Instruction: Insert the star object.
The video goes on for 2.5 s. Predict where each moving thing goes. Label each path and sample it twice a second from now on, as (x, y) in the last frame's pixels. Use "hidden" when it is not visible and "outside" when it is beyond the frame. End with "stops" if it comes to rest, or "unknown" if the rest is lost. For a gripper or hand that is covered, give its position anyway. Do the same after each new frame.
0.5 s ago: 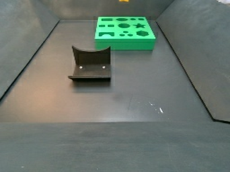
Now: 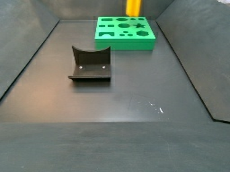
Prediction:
yellow star peg: (133, 8) (139, 12) (140, 12) stops

